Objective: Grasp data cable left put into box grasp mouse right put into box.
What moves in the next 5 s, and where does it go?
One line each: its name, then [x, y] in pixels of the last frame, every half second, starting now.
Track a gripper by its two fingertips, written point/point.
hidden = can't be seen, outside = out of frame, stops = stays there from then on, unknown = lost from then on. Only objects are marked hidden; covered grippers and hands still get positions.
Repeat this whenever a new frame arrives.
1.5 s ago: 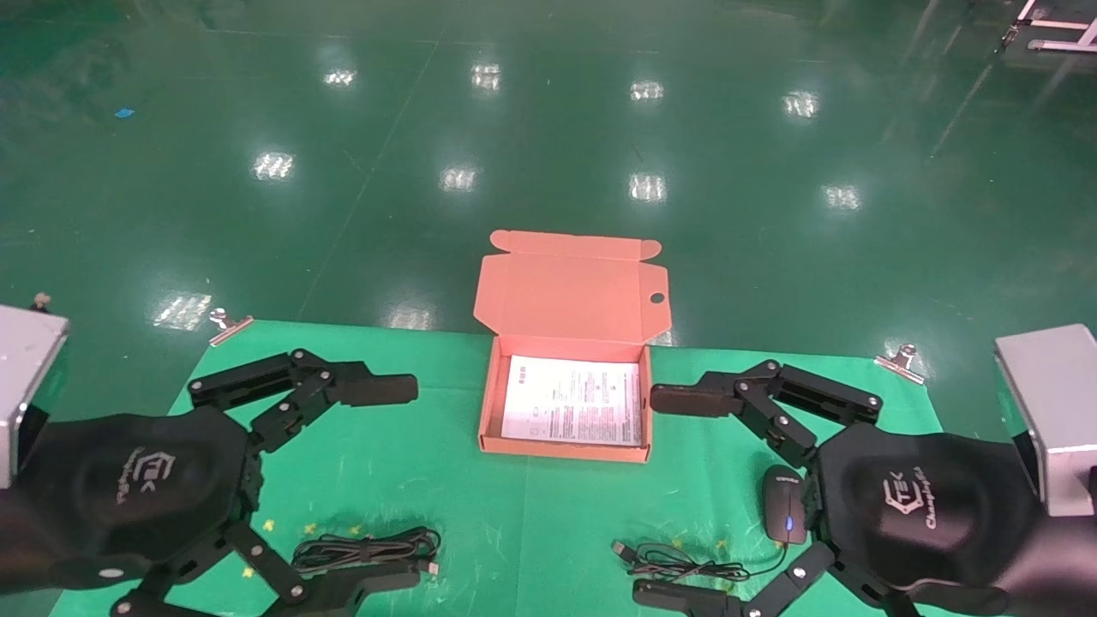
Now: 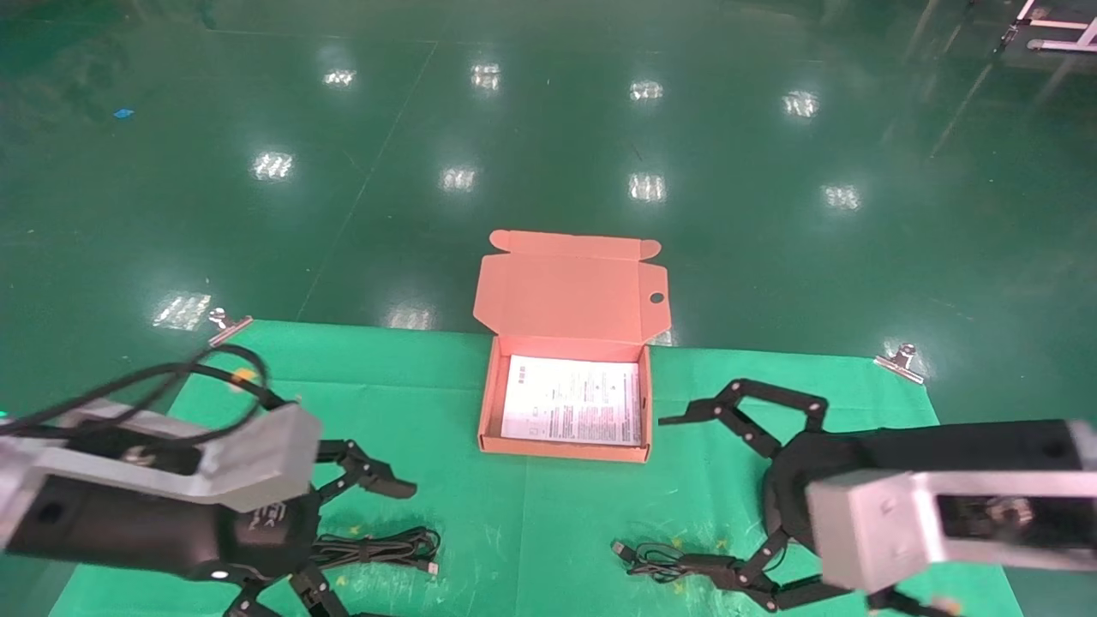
black bundled data cable: [367, 552] [367, 552] [367, 552] [367, 552] [367, 552] [367, 552] [367, 552] [358, 527] [332, 469] [350, 295] [413, 195]
black wired mouse: [783, 506] hidden [783, 506] [783, 506] [783, 506] [783, 506] [783, 506] [788, 483] [798, 428] [676, 295] [595, 233]
robot's left gripper: outside/[410, 513] [340, 601]/[361, 514] [331, 607]/[346, 530] [342, 598]/[347, 528] [341, 598]/[345, 530] [343, 594]/[346, 534] [346, 585]/[348, 545] [348, 572]/[349, 558] [318, 498]/[319, 491] [334, 305]/[335, 297] [385, 205]/[385, 198]
robot's right gripper: [686, 553]/[670, 446] [713, 534]/[677, 464] [726, 561]/[689, 498] [715, 587]/[686, 520] [718, 587]/[694, 521] [716, 584]/[694, 523] [709, 572]/[695, 533] [704, 559]/[699, 545] [742, 430]/[741, 425] [682, 210]/[683, 205] [590, 116]/[591, 111]

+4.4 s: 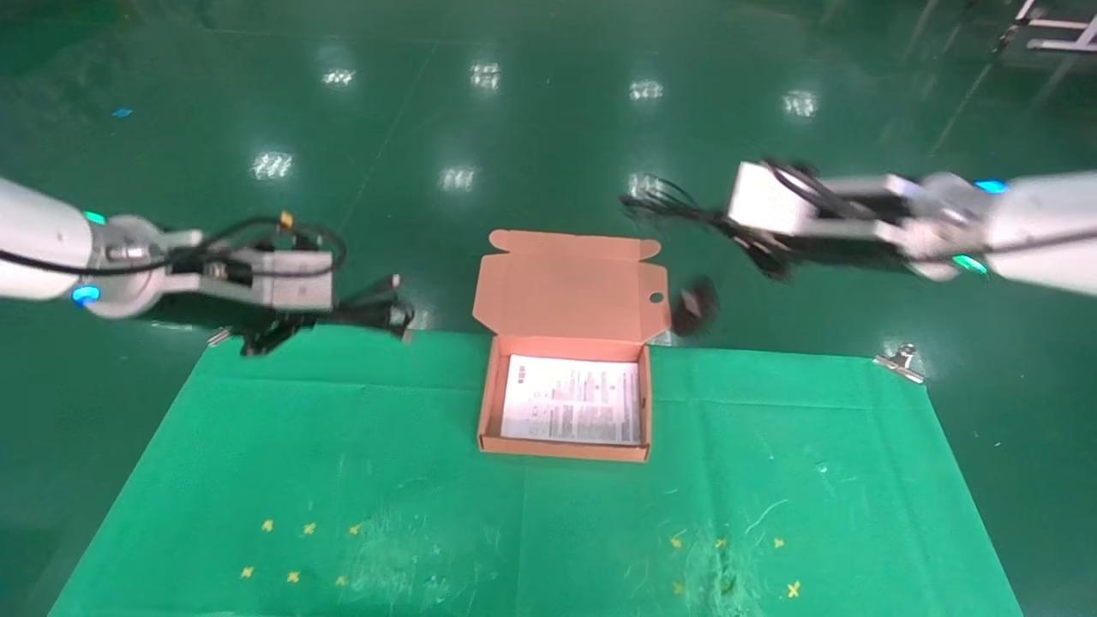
black bundled data cable: [338, 315] [400, 215] [399, 204] [327, 254] [279, 279] [272, 283] [294, 294] [379, 319] [478, 341] [531, 362] [544, 382]
black wired mouse: [692, 307] [612, 246] [595, 244] [576, 307] [542, 359] [541, 396] [549, 414] [557, 420] stops
robot's left gripper: [323, 341]/[323, 334] [379, 216]/[379, 209] [376, 213]/[376, 205] [297, 272]/[297, 265] [233, 298]/[233, 290] [231, 299]/[231, 292] [248, 307]/[248, 300] [363, 333]/[363, 326] [474, 344]/[474, 338] [518, 372]/[519, 366] [530, 381]/[531, 374]
robot's right gripper: [705, 244]/[706, 239] [601, 126]/[603, 121] [571, 125]/[572, 120] [553, 228]/[554, 223] [528, 283]/[528, 279] [548, 341]/[549, 337] [578, 371]/[579, 367] [619, 353]/[623, 339] [700, 323]/[713, 286] [738, 316]/[758, 259] [743, 315]/[766, 251]

